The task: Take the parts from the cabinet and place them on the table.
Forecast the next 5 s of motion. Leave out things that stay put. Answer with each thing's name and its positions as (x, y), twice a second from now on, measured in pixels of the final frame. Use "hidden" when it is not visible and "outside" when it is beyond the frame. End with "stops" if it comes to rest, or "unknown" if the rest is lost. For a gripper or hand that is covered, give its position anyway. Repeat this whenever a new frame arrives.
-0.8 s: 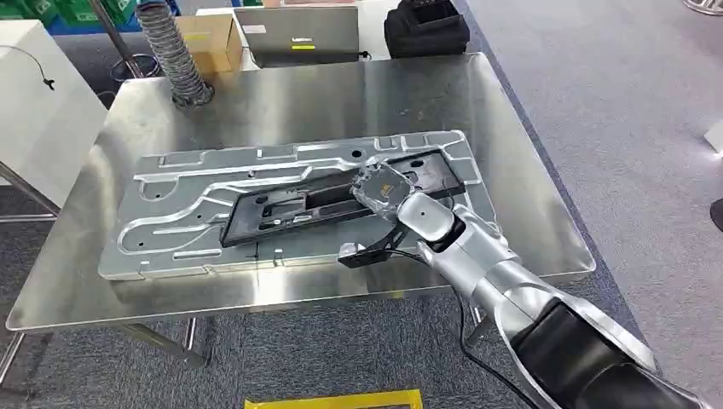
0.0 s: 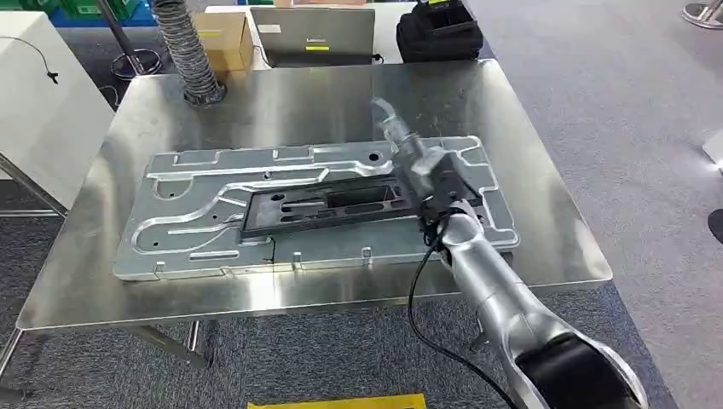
black plastic panel: (359, 202) (351, 203) (368, 189) (358, 164) (348, 139) (343, 116) (351, 97) (338, 73) (351, 58) (347, 51) (345, 46)
robot's right hand: (399, 112) outside outside outside outside outside outside outside outside outside outside

